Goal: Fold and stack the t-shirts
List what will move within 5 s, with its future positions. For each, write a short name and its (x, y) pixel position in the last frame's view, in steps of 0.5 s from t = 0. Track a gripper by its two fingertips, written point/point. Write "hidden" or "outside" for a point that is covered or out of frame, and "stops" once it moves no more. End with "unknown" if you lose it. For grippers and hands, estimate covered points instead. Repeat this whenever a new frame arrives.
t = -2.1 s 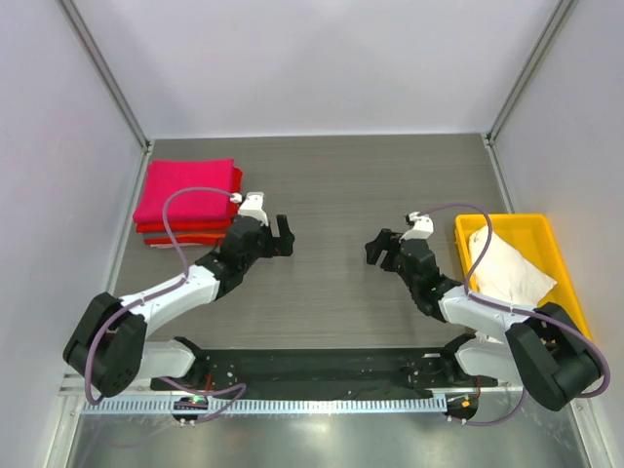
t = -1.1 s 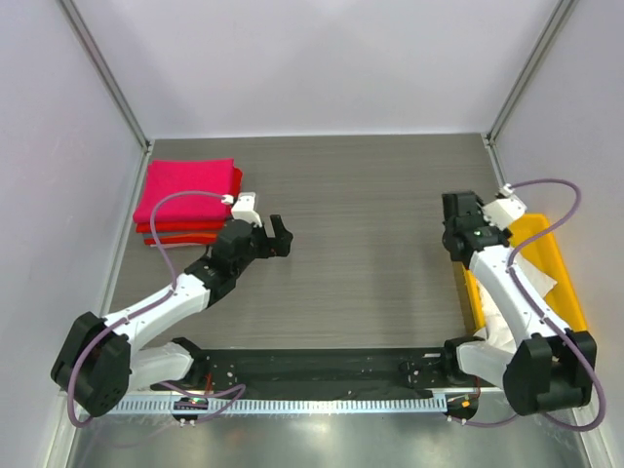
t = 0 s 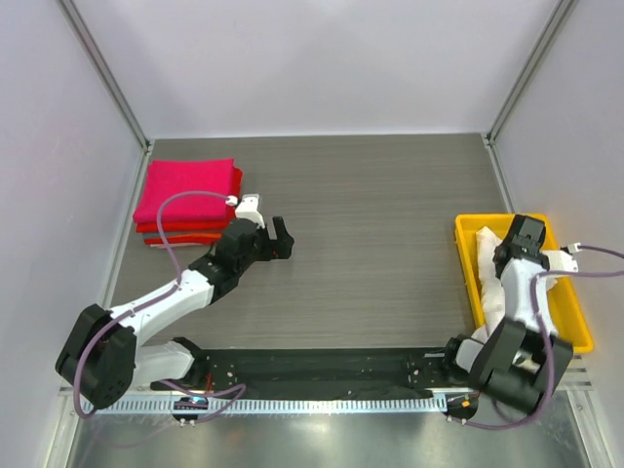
white t-shirt with green sleeves: (508, 281) (431, 155) (344, 248) (345, 250) stops
robot's left gripper: (264, 240)/(292, 238) (262, 237)/(290, 235) (252, 237)/(282, 233) (280, 243)/(301, 244) (305, 256)/(313, 257) (302, 268)/(313, 269) (305, 277)/(315, 278) (313, 284)/(313, 284) (300, 278)/(308, 280) (297, 282)/(310, 283) (309, 283)/(309, 283)
robot's right gripper: (506, 270)/(506, 271) (430, 139)/(431, 140) (375, 176)/(410, 189) (365, 232)/(387, 236) (354, 242)/(373, 244) (353, 241)/(373, 243) (353, 245)/(372, 247) (341, 254)/(361, 255) (326, 242)/(342, 242) (337, 242)/(337, 242) (344, 247)/(344, 247)

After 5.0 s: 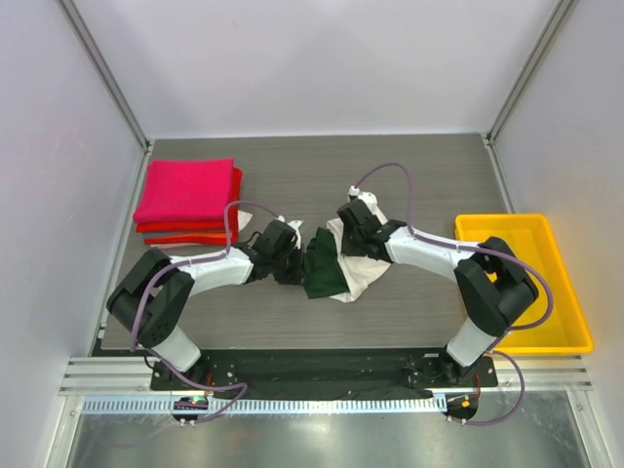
white t-shirt with green sleeves: (346, 254) (352, 248) (338, 255) (334, 256) (335, 255) (335, 229) (329, 188) (328, 225) (328, 225) (328, 225) (311, 213)
robot's left gripper: (309, 282)/(309, 282) (287, 239)/(287, 239) (274, 225)/(274, 225) (272, 242)/(272, 242) (272, 246)/(272, 246) (240, 208)/(240, 208) (190, 188)/(190, 188) (211, 216)/(211, 216) (209, 214)/(209, 214) (206, 211)/(206, 211) (199, 179)/(199, 179)
robot's right gripper: (348, 246)/(348, 246) (413, 243)/(427, 255) (392, 233)/(412, 242) (338, 216)/(361, 214) (349, 229)/(366, 223) (385, 179)/(385, 179) (420, 234)/(435, 244) (416, 227)/(432, 237) (417, 197)/(430, 206) (408, 185)/(419, 192) (410, 186)/(410, 186)

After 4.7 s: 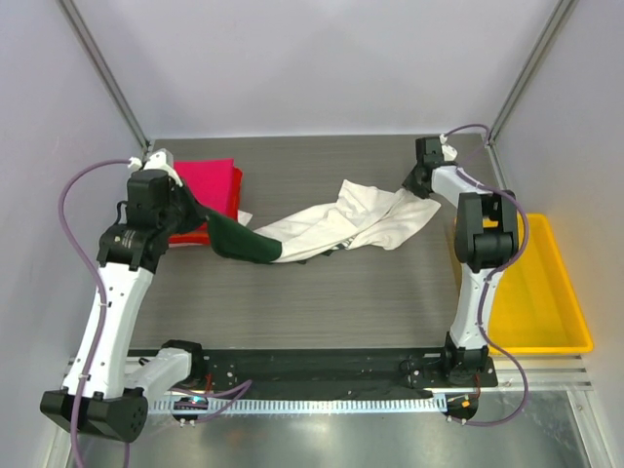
white t-shirt with green sleeves: (328, 225) (300, 205) (273, 222) (291, 246) (331, 245) (348, 240) stops
robot's left gripper: (207, 211)/(207, 211) (187, 148)/(187, 148) (120, 125)/(120, 125) (194, 28)/(194, 28) (270, 142)/(282, 122) (236, 113)/(262, 93) (219, 240)/(252, 229) (233, 277)/(263, 266) (252, 279)/(276, 269) (267, 288)/(284, 281) (285, 279)/(287, 278)
robot's right gripper: (408, 188)/(414, 192) (417, 178)/(417, 178) (457, 158)/(457, 158) (451, 209)/(451, 209) (438, 217)/(440, 219) (429, 214)/(439, 223) (417, 221)/(431, 231) (404, 243)/(420, 249) (412, 246)/(418, 248) (416, 239)/(416, 239) (421, 231)/(421, 231)

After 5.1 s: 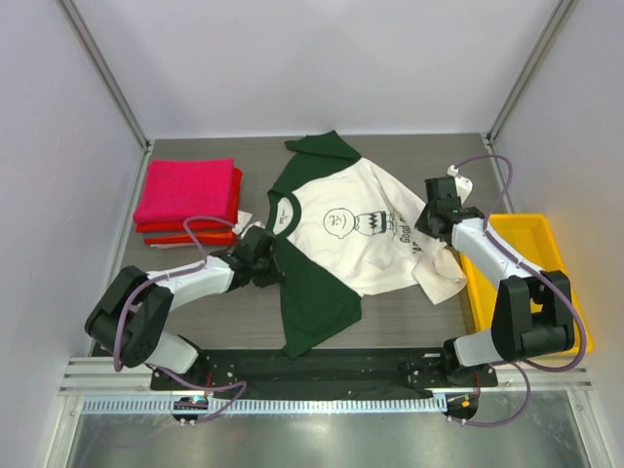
white t-shirt with green sleeves: (350, 240) (341, 220) (341, 208) (331, 203) (327, 203) stops
robot's left gripper: (283, 278)/(283, 278) (267, 235)/(267, 235) (270, 206)/(270, 206) (240, 199)/(240, 199) (234, 196)/(234, 196) (234, 196)/(234, 196) (234, 198)/(234, 198) (232, 199)/(232, 199) stops
robot's right gripper: (424, 227)/(424, 227) (440, 165)/(440, 165) (429, 179)/(439, 188) (433, 219)/(441, 227) (424, 235)/(432, 243) (422, 246)/(425, 249) (431, 264)/(431, 264) (420, 239)/(422, 240) (437, 256)/(437, 256) (430, 246)/(430, 246) (415, 230)/(415, 230)

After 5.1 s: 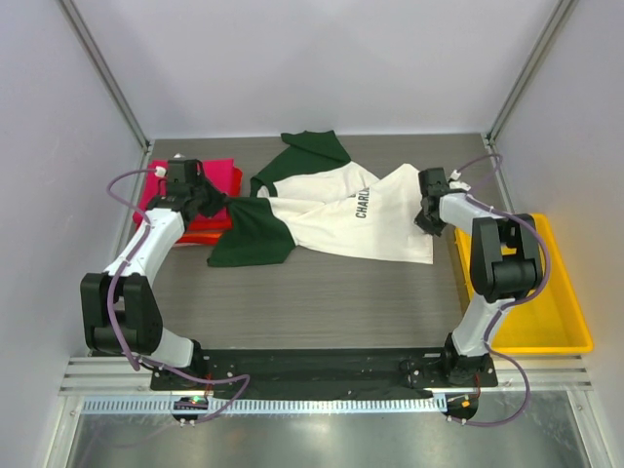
white t-shirt with green sleeves: (327, 207) (325, 207) (325, 207) (325, 207) (332, 216) (338, 222) stops
robot's left gripper: (229, 200)/(229, 200) (228, 200)/(228, 200) (229, 200)/(229, 200) (229, 201)/(229, 201) (251, 223)/(251, 223) (281, 174)/(282, 173) (261, 215)/(284, 199) (279, 253)/(291, 247) (287, 261)/(307, 258) (290, 264)/(300, 263) (276, 248)/(276, 248)
robot's right gripper: (428, 231)/(428, 231) (440, 246)/(440, 246) (427, 261)/(434, 267) (424, 257)/(428, 260) (431, 250)/(431, 250) (432, 254)/(432, 254) (440, 254)/(440, 254) (440, 250)/(440, 250) (438, 254)/(438, 254) stops

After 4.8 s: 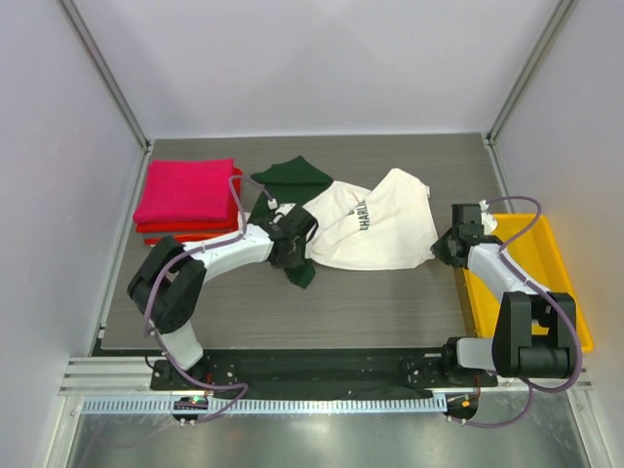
robot's left gripper: (290, 264)/(290, 264) (308, 220)/(308, 220) (320, 238)/(348, 244) (293, 254)/(317, 253) (302, 260)/(323, 260) (301, 252)/(322, 251) (319, 245)/(335, 243) (313, 239)/(330, 236) (291, 261)/(307, 255) (301, 259)/(311, 254) (313, 250)/(317, 248)

